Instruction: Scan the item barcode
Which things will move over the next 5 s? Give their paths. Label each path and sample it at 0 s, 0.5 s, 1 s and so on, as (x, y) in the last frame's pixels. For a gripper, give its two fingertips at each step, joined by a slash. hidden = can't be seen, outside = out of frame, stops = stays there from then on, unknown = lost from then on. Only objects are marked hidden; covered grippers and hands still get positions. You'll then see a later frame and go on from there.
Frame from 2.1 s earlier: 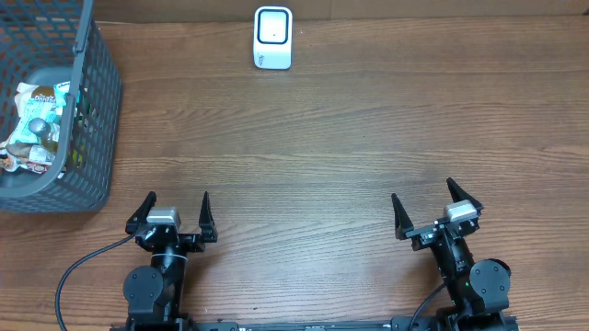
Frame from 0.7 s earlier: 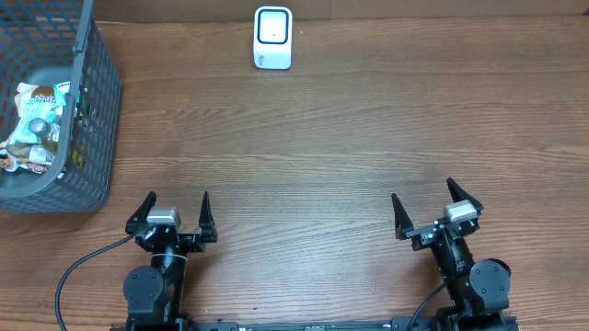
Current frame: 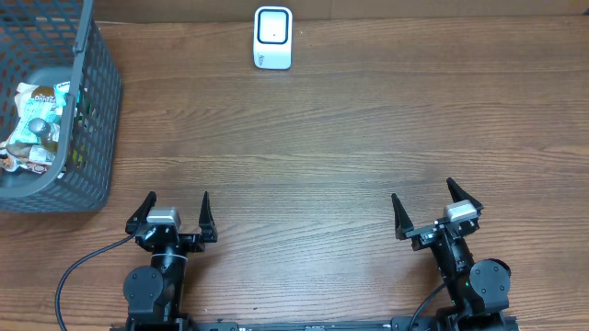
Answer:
robot's left gripper: (154, 194)/(204, 194) (154, 194)/(204, 194) (154, 194)/(204, 194) (154, 194)/(204, 194) (159, 195)/(210, 200) (125, 183)/(187, 183) (146, 116)/(201, 110) (30, 89)/(92, 68) outside/(29, 95) (5, 148)/(53, 120) (34, 158)/(74, 136)

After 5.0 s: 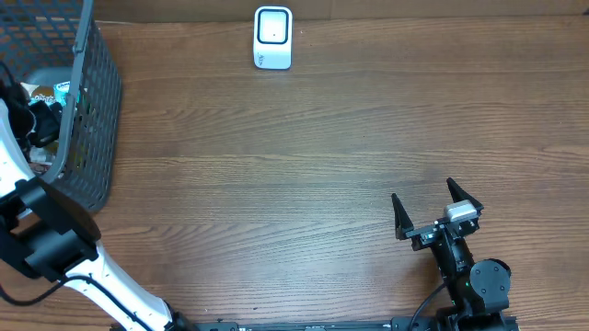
yellow bottle with silver cap: (49, 135) (49, 135) (46, 132) (27, 107) (70, 65) (157, 58) (300, 103) hidden (361, 147) (360, 148) (355, 148)
robot's left gripper: (34, 158)/(74, 136) (46, 151)/(69, 138) (47, 146)/(64, 137) outside/(17, 98) outside/(4, 53) (155, 62)/(176, 61) (294, 105)/(311, 112) (328, 136)/(341, 147) (342, 144)/(352, 156) (351, 143)/(359, 156) (350, 140)/(359, 152)

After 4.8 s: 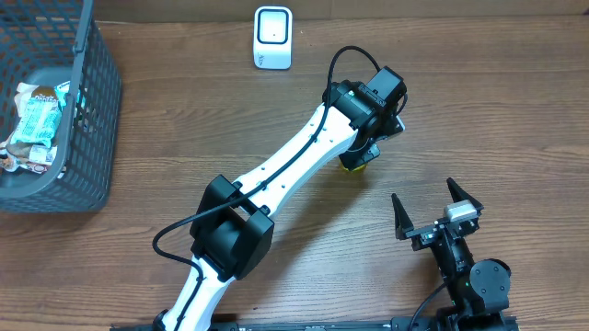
yellow bottle with silver cap: (357, 150) (352, 146) (349, 143) (345, 146) (342, 149) stops
robot's left gripper: (349, 144)/(356, 156) (345, 136)/(355, 147) (339, 141)/(353, 146) (332, 146)/(351, 151) (320, 141)/(364, 150) outside (12, 19)/outside outside/(24, 51) (21, 100)/(65, 76) (39, 114)/(80, 91) (50, 119)/(85, 100)

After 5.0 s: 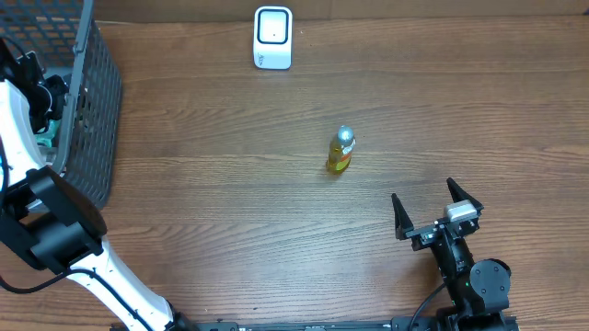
teal tissue pack with green-lidded jar: (69, 98) (69, 98) (69, 98) (69, 98) (77, 84) (90, 59) (103, 34) (202, 92) (274, 140) hidden hidden
robot's left gripper: (50, 119)/(85, 100) (45, 120)/(85, 98) (51, 117)/(89, 96) (65, 121)/(95, 104) (66, 117)/(89, 104) outside/(25, 36) (66, 40)/(102, 29) (214, 95)/(246, 95) (276, 158)/(304, 157) (283, 179)/(309, 178) (274, 182)/(315, 183)

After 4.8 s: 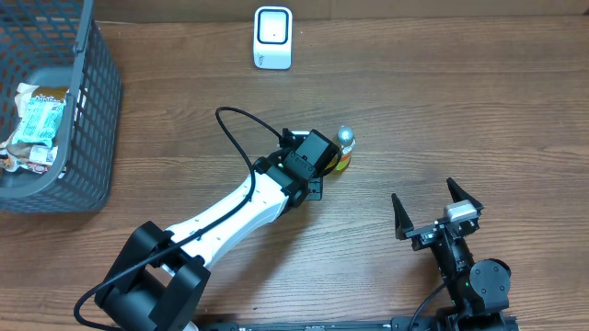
robot's left gripper: (281, 180)/(311, 180) (278, 156)/(324, 161) (256, 125)/(307, 127) (256, 125)/(307, 127) (256, 125)/(306, 127) (255, 125)/(307, 127) (256, 125)/(306, 127) (256, 125)/(306, 127) (256, 125)/(306, 127) (256, 124)/(307, 126) (261, 128)/(312, 132)

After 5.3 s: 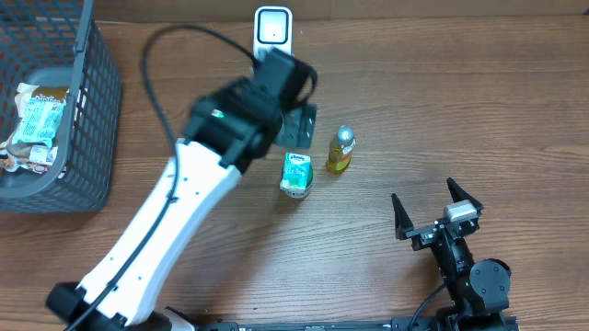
robot's left gripper: (244, 106)/(299, 113) outside outside outside outside outside/(17, 93) (7, 109)/(59, 108) (17, 118)/(66, 119) (22, 131)/(69, 130) (18, 132)/(65, 129) (19, 136)/(62, 132)

